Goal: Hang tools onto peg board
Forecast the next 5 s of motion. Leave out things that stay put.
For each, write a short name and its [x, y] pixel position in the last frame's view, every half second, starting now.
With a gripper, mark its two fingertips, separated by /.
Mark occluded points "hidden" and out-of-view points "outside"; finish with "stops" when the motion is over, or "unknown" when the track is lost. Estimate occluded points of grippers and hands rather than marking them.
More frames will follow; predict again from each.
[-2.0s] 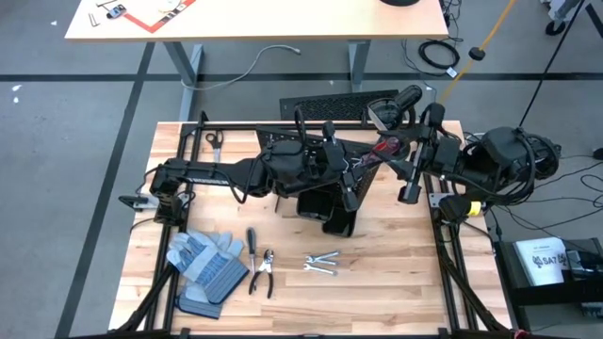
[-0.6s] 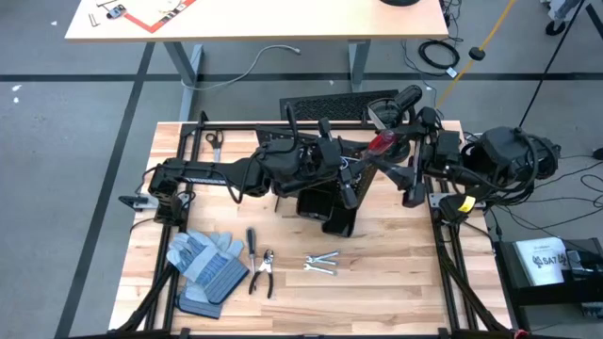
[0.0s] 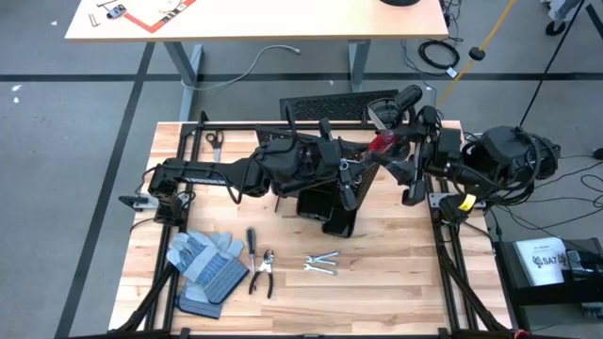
red-handled screwdriver: [372, 151] [370, 151] [361, 156] [359, 162] [355, 169] [349, 173] stops
robot's left gripper: [376, 143]/[380, 153] [376, 145]/[380, 157] [377, 148]/[382, 162] [377, 150]/[382, 163] [370, 150]/[375, 163] [358, 145]/[363, 159] [342, 128]/[351, 148] [275, 125]/[282, 139] [256, 176]/[257, 177] [243, 227]/[248, 231] [246, 239]/[257, 246]
robot's right gripper: [372, 155]/[375, 135] [364, 146]/[366, 136] [354, 153]/[357, 141] [352, 160]/[356, 143] [356, 164]/[361, 143] [372, 163]/[376, 140] [372, 170]/[375, 146] [388, 175]/[390, 152] [388, 167]/[390, 154] [386, 169]/[388, 159] [384, 171]/[385, 161]

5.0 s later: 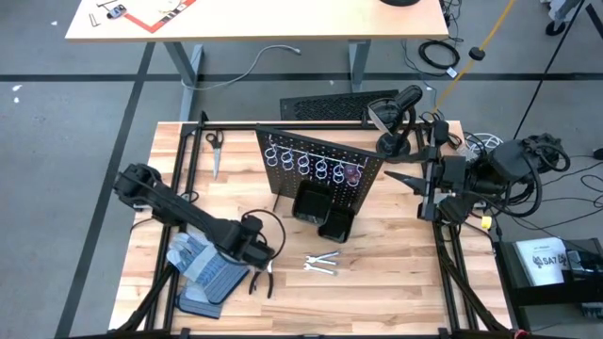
gray and black screwdriver: [253, 253] [253, 253] [252, 252] [248, 249] hidden [261, 184] [258, 148] [250, 134] [250, 134] [260, 135] [265, 135]
blue work glove: [207, 266] [207, 266] [206, 266] [196, 260] stops
robot's left gripper: [246, 239]/[257, 246] [246, 233]/[259, 239] [247, 232]/[256, 236] [258, 221]/[265, 227] [263, 193]/[270, 202] [262, 165]/[269, 181] [260, 127]/[269, 142] [246, 116]/[255, 130] [247, 118]/[255, 132] [261, 119]/[268, 132] [265, 118]/[272, 131]

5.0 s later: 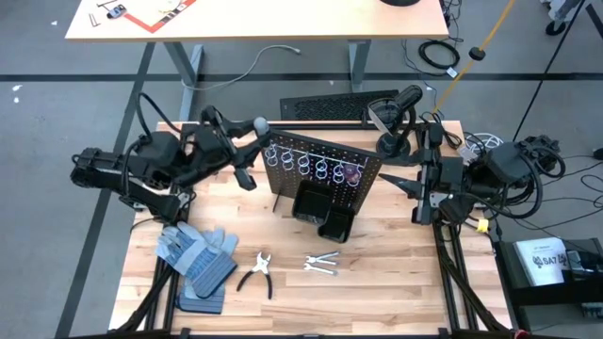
robot's left gripper: [265, 118]/[272, 131] [261, 112]/[275, 134] [254, 118]/[270, 142] [252, 157]/[264, 181] [259, 228]/[263, 248] [263, 248]/[267, 265] [267, 256]/[275, 270] [264, 260]/[274, 272] [254, 260]/[266, 272] [255, 271]/[267, 283] [260, 261]/[272, 273]
robot's right gripper: [378, 174]/[379, 163] [378, 173]/[380, 163] [378, 182]/[378, 172] [374, 202]/[374, 192] [370, 206]/[370, 197] stops

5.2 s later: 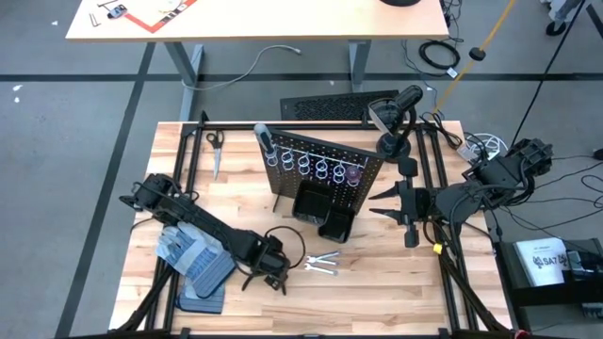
black-handled pliers: [266, 271] [276, 269] [284, 267] [283, 265] [282, 265] [281, 268] [274, 268] [264, 266] [266, 273] [273, 286] [273, 286]
robot's left gripper: [264, 260]/[275, 271] [274, 256]/[286, 267] [276, 251]/[290, 260] [272, 243]/[285, 252] [268, 244]/[281, 254] [272, 247]/[286, 256] [267, 245]/[276, 252] [267, 243]/[272, 248] [270, 246]/[271, 247] [266, 245]/[266, 245] [268, 271]/[269, 272]

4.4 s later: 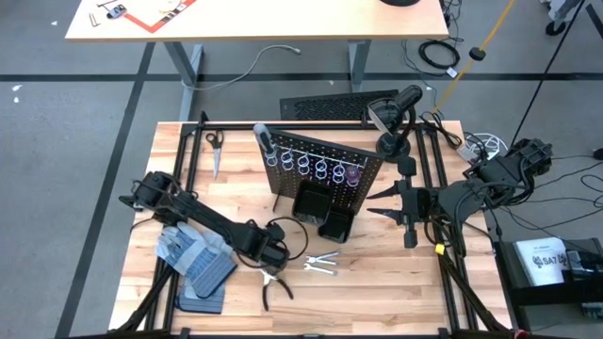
black-handled pliers: [273, 286] [273, 286] [273, 286] [273, 286] [273, 286] [273, 286] [278, 279] [282, 274] [284, 272] stops
robot's left gripper: [267, 246]/[267, 246] [270, 262]/[271, 263] [265, 279]/[272, 284] [261, 283]/[277, 287] [261, 279]/[280, 281] [260, 274]/[275, 278] [270, 266]/[284, 267] [274, 260]/[288, 262] [275, 257]/[283, 260] [276, 255]/[282, 258] [283, 254]/[283, 254]

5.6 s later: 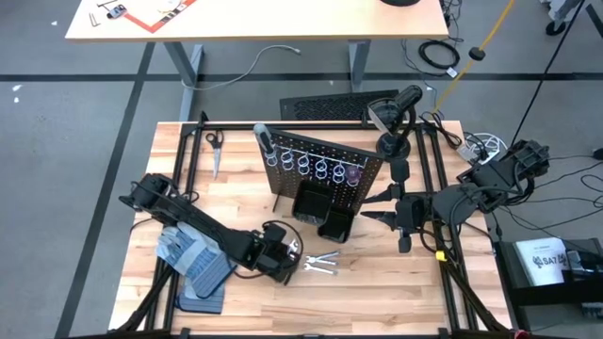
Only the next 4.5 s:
black-handled pliers: [287, 262] hidden hidden hidden [287, 259] [289, 260] [281, 260] [268, 258] hidden hidden
robot's left gripper: [287, 245]/[288, 245] [291, 243]/[303, 250] [287, 241]/[299, 250] [285, 244]/[292, 256] [285, 244]/[289, 253] [286, 244]/[289, 251] [283, 246]/[285, 253] [281, 250]/[282, 253] [278, 236]/[278, 236] [270, 248]/[268, 263]

